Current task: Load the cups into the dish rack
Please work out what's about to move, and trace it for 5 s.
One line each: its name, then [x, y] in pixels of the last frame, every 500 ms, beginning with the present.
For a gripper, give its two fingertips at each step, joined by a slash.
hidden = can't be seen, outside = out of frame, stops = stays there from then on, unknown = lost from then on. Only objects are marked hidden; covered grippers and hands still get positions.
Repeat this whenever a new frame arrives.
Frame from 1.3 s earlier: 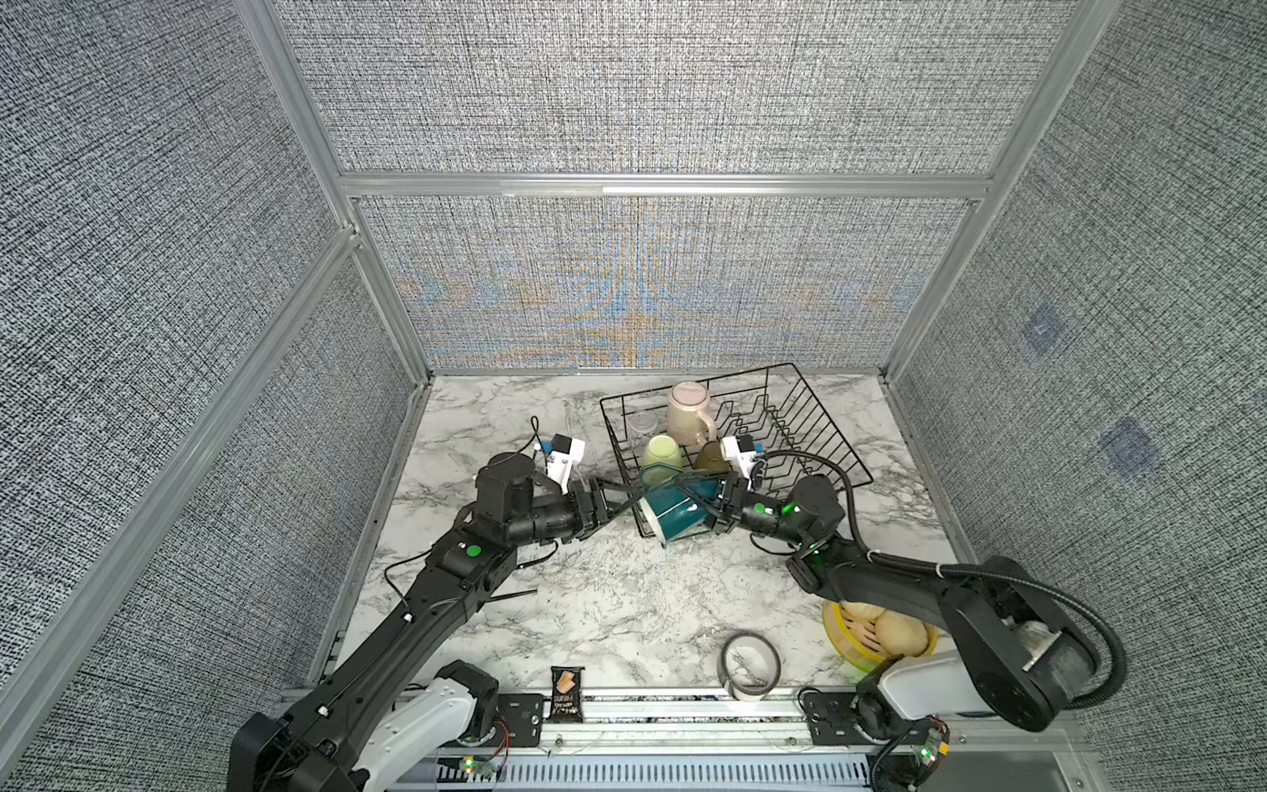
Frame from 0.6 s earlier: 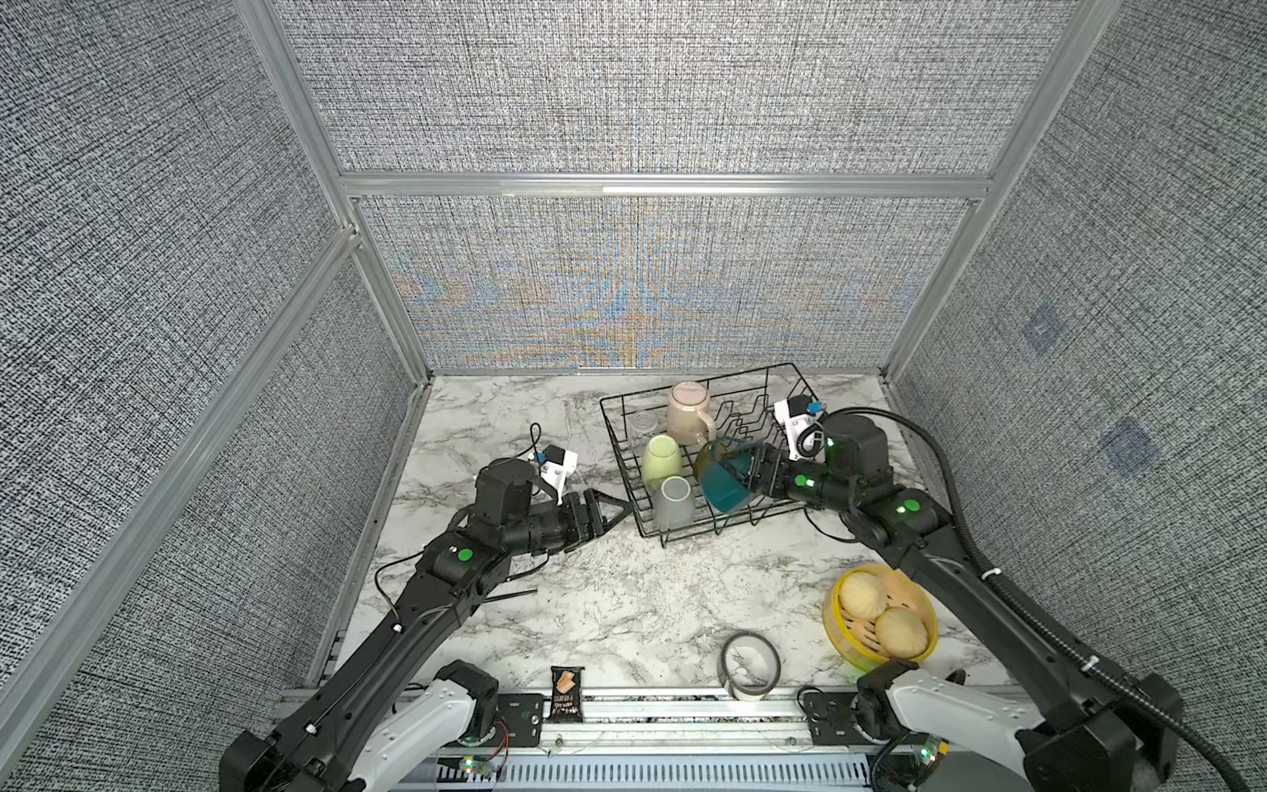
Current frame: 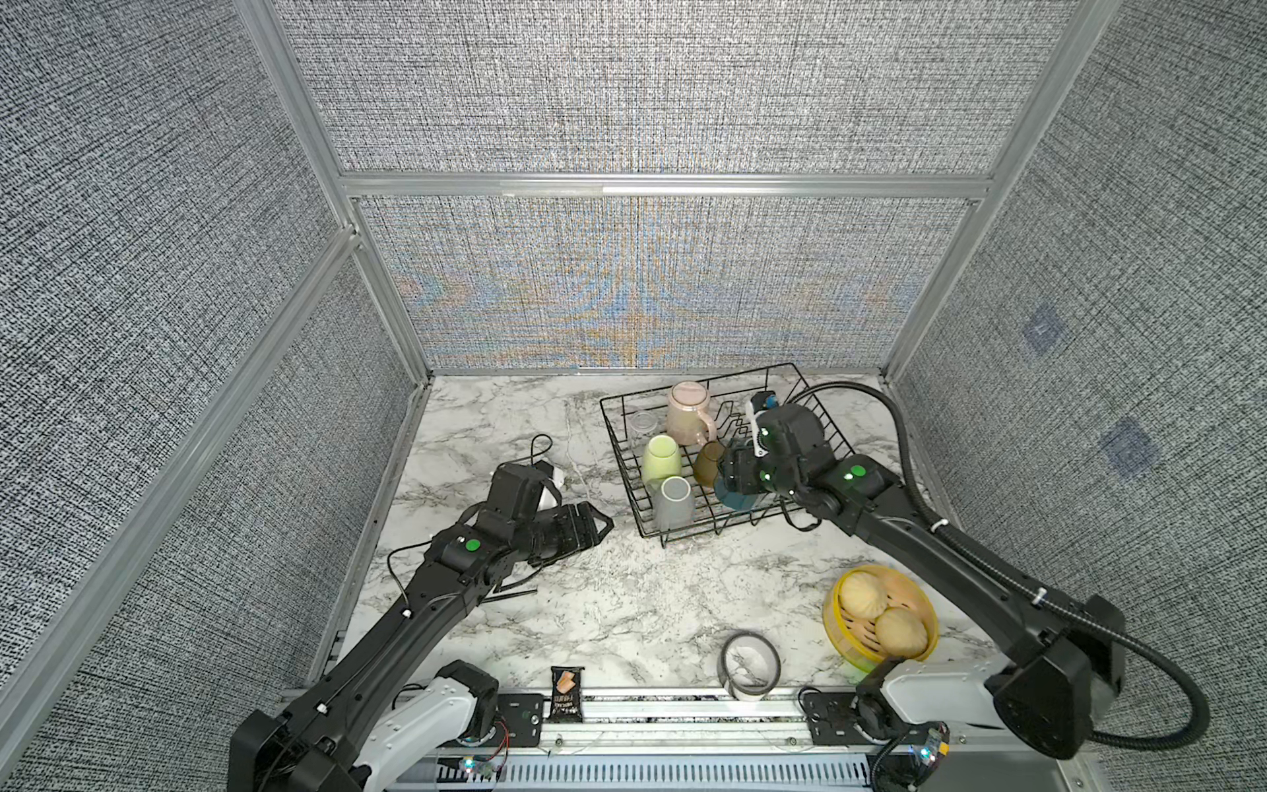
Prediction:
robot's left gripper: [579, 538]/[612, 524] [580, 542]/[614, 528] [582, 544]/[617, 531] [583, 547]/[617, 533] [574, 546]/[610, 533] [554, 541]/[594, 529] stops
robot's right gripper: [722, 460]/[762, 457] [714, 459]/[754, 459] [708, 457]/[747, 463] [718, 460]/[758, 468] [712, 475]/[750, 482] [713, 470]/[751, 479] [714, 473]/[752, 480] [708, 476]/[745, 483] [714, 468]/[753, 473] stops

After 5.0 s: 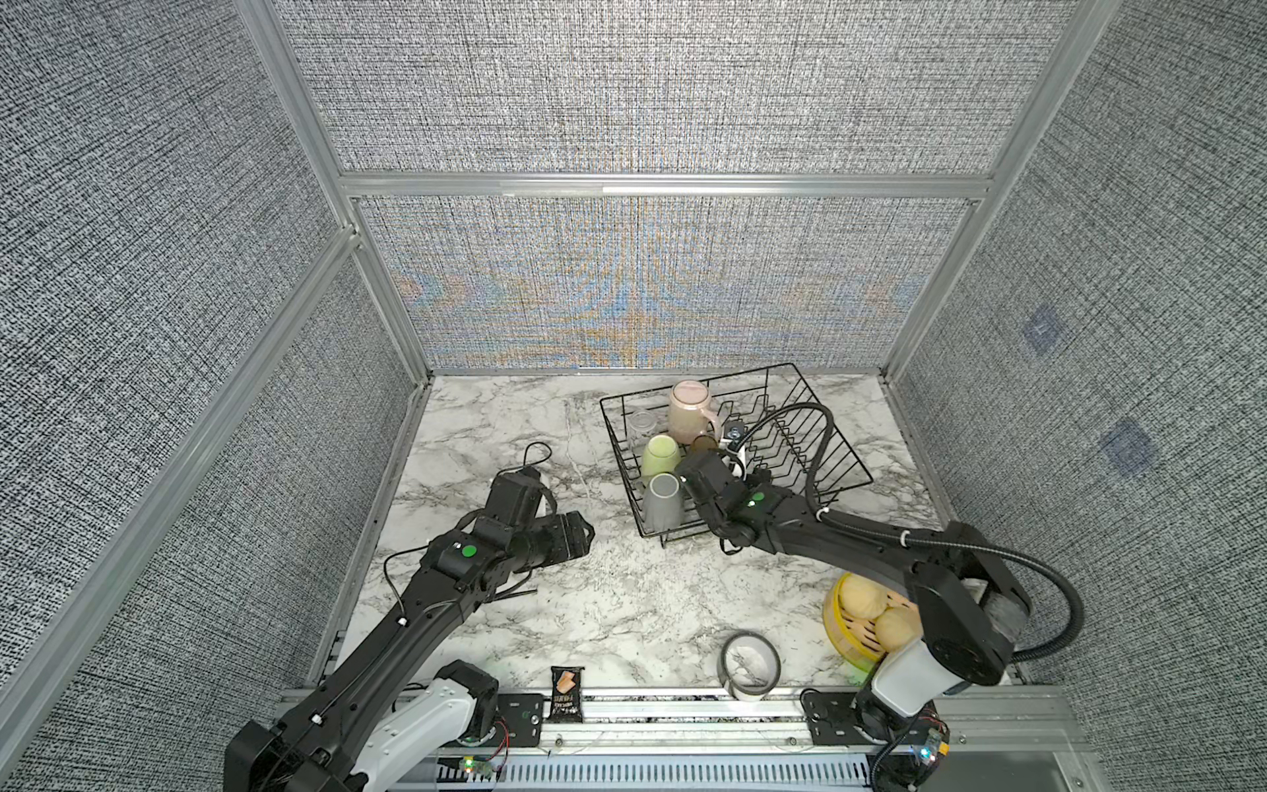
teal cup: hidden [719, 495] [719, 495] [718, 495] [703, 496] [665, 498] stops
black wire dish rack: [731, 449] [731, 449] [731, 449] [730, 449] [714, 450] [682, 451] [683, 451] [683, 451] [677, 444] stops
pink mug: [689, 412] [689, 412] [689, 412] [689, 412] [680, 411] [657, 410] [657, 410] [657, 409] [645, 404] stops
light green cup: [661, 461] [661, 461] [661, 461] [661, 461] [647, 459] [614, 453] stops
grey cup: [663, 501] [663, 501] [663, 501] [663, 501] [645, 498] [605, 489] stops
brown cup: [701, 457] [701, 457] [701, 457] [701, 457] [688, 457] [657, 455] [655, 455] stops
clear glass: [643, 432] [643, 432] [643, 432] [643, 432] [632, 428] [606, 420] stops
robot's left gripper: [552, 544]/[592, 532] [542, 532]/[590, 521] [504, 523]/[559, 511] [512, 525]/[565, 511] [501, 523]/[554, 508] [479, 522]/[528, 499] [453, 507]/[506, 489] [456, 508]/[510, 501] [471, 479]/[523, 479] [460, 477]/[510, 473] [462, 478]/[512, 474]
robot's right gripper: [701, 464]/[752, 471] [752, 457]/[810, 463] [811, 491]/[868, 496] [830, 457]/[874, 475] [795, 470]/[834, 476] [769, 495]/[808, 497] [817, 512]/[868, 522] [816, 502]/[867, 503] [794, 492]/[841, 487] [800, 488]/[848, 488] [801, 478]/[849, 481]

